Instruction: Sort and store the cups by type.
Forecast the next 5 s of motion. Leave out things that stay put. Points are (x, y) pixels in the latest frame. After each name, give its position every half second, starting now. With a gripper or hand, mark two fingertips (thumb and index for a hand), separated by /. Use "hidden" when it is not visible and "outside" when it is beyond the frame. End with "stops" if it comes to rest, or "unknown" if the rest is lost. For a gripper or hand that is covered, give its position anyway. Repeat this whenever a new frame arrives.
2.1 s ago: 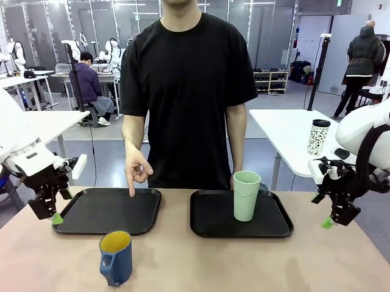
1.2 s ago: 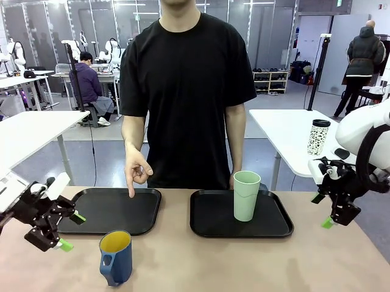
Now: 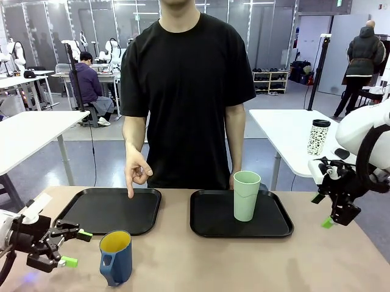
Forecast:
robot's left gripper: (76, 265)/(90, 240) (78, 267)/(92, 242) (86, 267)/(101, 243) (89, 270)/(105, 245) (94, 270)/(110, 246) (101, 267)/(116, 243) (103, 269)/(119, 245) (110, 268)/(125, 244) (116, 265)/(132, 240) (118, 269)/(135, 245) (125, 267)/(138, 248)

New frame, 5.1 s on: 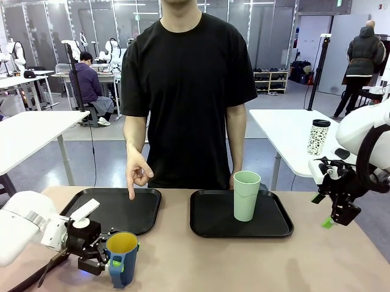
blue mug with yellow interior: (122, 259) (112, 241) (102, 223) (90, 215) (90, 215) (97, 196) (103, 182) (103, 183) (106, 190) (108, 198) (110, 200)
hand on the left: (151, 176)/(132, 199) (149, 185)/(137, 201) (147, 194)/(142, 203) stops
robot's left gripper: (127, 266)/(138, 250) (124, 267)/(138, 247) (105, 228)/(117, 209) (95, 219)/(107, 202) (95, 220)/(107, 202) (99, 203)/(109, 189) (109, 182)/(115, 172) (109, 184)/(116, 174) (111, 195)/(118, 184) (113, 201)/(120, 189) (115, 203)/(122, 191)

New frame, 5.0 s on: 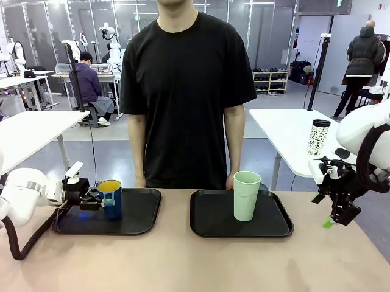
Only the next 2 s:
robot's left gripper: (115, 203)/(122, 191) (112, 206)/(121, 193) (108, 208)/(116, 194) (97, 206)/(104, 193) (78, 212)/(84, 197)

